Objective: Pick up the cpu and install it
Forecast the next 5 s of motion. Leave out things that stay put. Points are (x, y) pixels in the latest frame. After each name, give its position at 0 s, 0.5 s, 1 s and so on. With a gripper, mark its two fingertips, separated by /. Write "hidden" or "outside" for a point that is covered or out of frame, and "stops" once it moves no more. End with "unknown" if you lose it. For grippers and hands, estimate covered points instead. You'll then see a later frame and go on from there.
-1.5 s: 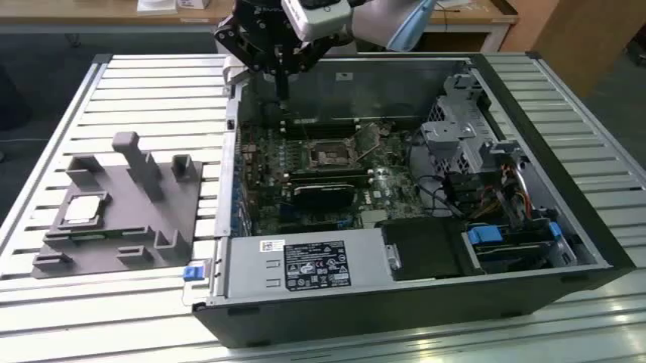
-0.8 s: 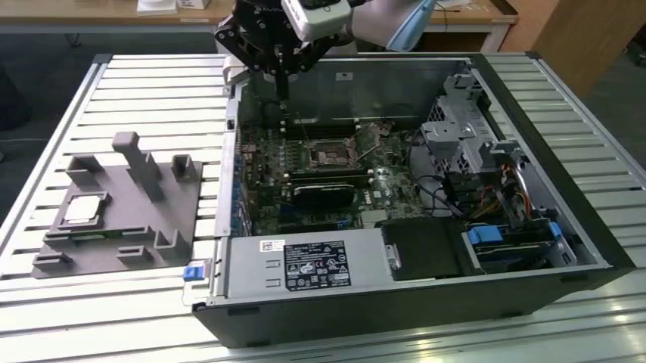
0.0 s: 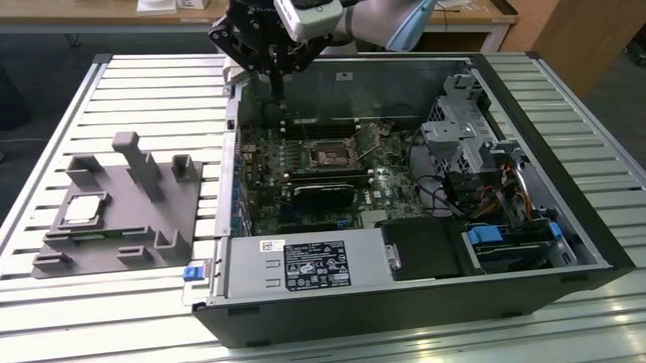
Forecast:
gripper: (280, 106)/(280, 106) (278, 106)/(277, 106) (277, 106)/(276, 106) (275, 106)/(275, 106) (274, 106)/(274, 106) (273, 107)/(272, 107) (272, 107)/(272, 107) (271, 107)/(271, 107) (270, 107)/(270, 107) (268, 107)/(268, 107) (265, 108)/(264, 108)

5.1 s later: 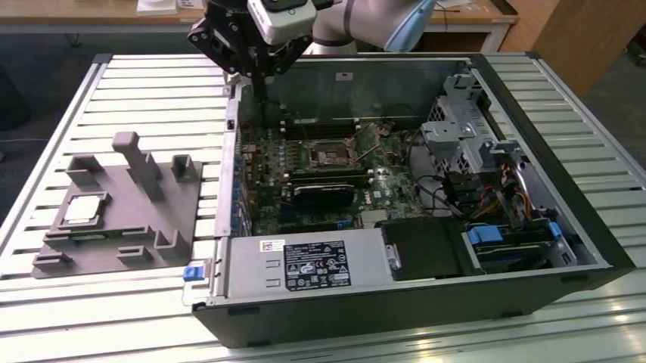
gripper: (264, 108)/(263, 108) (257, 108)/(257, 108) (253, 109)/(252, 109) (249, 109)/(249, 109) (246, 109)/(245, 109) (242, 110)/(241, 110) (239, 110)/(238, 110) (235, 111)/(235, 111) (232, 111)/(231, 111) (229, 112)/(229, 112) (227, 112)/(226, 112)

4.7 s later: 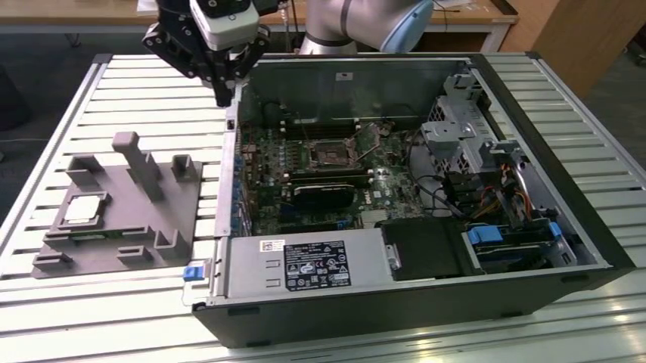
gripper: (228, 112)/(228, 112) (225, 112)/(225, 112) (223, 112)/(222, 112) (220, 113)/(220, 113) (217, 113)/(217, 113) (214, 113)/(214, 113) (212, 114)/(211, 114) (209, 114)/(209, 114) (207, 114)/(207, 114) stops

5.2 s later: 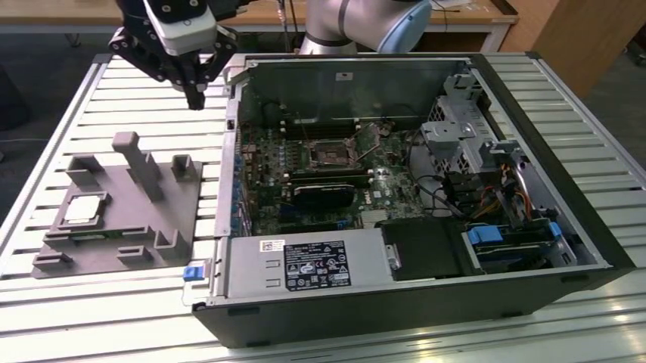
gripper: (201, 115)/(201, 115) (199, 115)/(199, 115) (197, 116)/(196, 116) (195, 116)/(194, 116) (192, 116)/(192, 116) (190, 117)/(189, 117) (188, 117)/(187, 117) (185, 117)/(185, 117) (183, 118)/(183, 118) stops

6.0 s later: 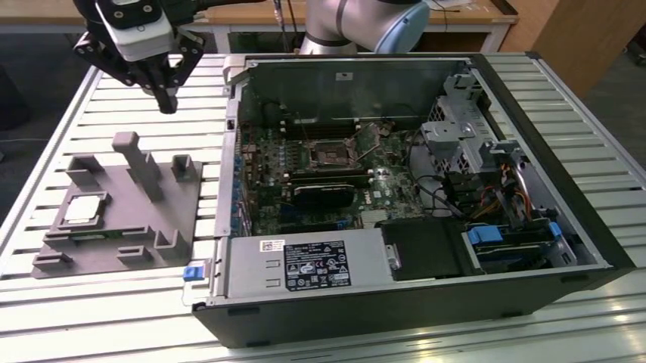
gripper: (174, 119)/(174, 119) (172, 119)/(171, 119) (169, 120)/(169, 120) (167, 120)/(167, 120) (165, 120)/(165, 120) (163, 120)/(163, 120) (162, 121)/(161, 121) (160, 121)/(159, 121) (158, 121)/(157, 121) stops

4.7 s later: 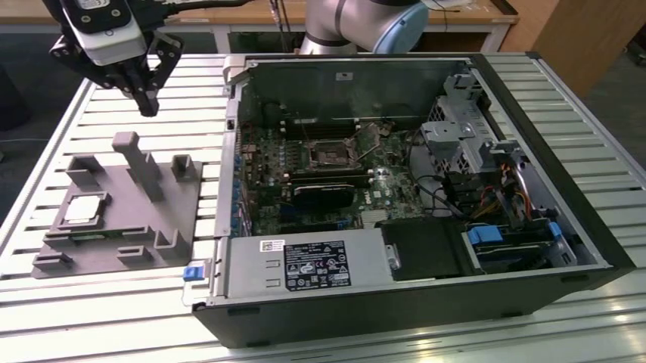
gripper: (155, 122)/(155, 122) (154, 122)/(153, 122) (151, 122)/(151, 122) (149, 123)/(149, 123) (147, 123)/(147, 123) (145, 123)/(144, 123) (143, 124)/(142, 124) (140, 124)/(139, 124) (131, 125)/(130, 125) (121, 126)/(121, 126) (106, 127)/(105, 127)

